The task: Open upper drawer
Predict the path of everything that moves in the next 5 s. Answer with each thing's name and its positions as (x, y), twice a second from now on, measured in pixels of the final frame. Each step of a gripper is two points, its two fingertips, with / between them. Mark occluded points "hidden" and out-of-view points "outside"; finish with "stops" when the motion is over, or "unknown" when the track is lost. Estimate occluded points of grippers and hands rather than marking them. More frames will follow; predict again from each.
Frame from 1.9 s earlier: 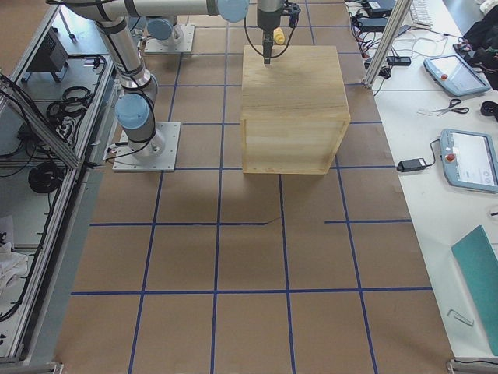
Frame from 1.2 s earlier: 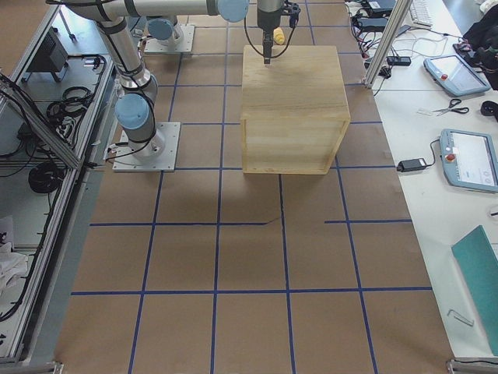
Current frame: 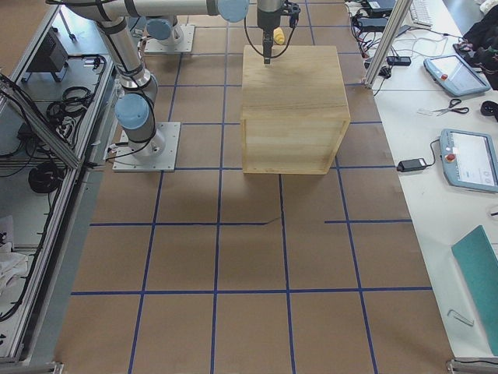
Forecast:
robot's left gripper: outside outside/(273, 1) (274, 13)/(277, 20) (276, 26)/(282, 31) (280, 38)/(287, 42) (280, 45)/(287, 50) (281, 51)/(287, 56) (283, 53)/(289, 58) stops

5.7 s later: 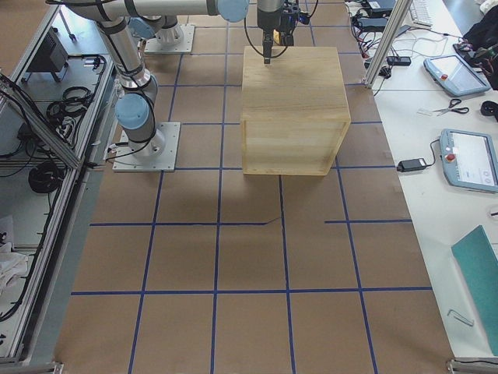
wooden upper drawer: hidden hidden hidden hidden (291, 73) (291, 71) (291, 67) (291, 65) stops
robot's left gripper: (283, 58)/(288, 64) (286, 56)/(290, 64) (286, 52)/(291, 60) (285, 48)/(290, 57) (284, 43)/(289, 52) (284, 38)/(289, 47) (284, 33)/(290, 43) (284, 30)/(289, 40) (284, 24)/(289, 34) (283, 21)/(288, 31) (283, 12)/(286, 22)

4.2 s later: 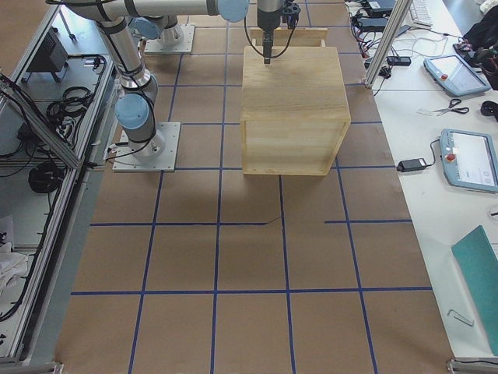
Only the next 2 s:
robot's left gripper: (283, 23)/(289, 33) (283, 20)/(288, 30) outside/(284, 9) outside outside

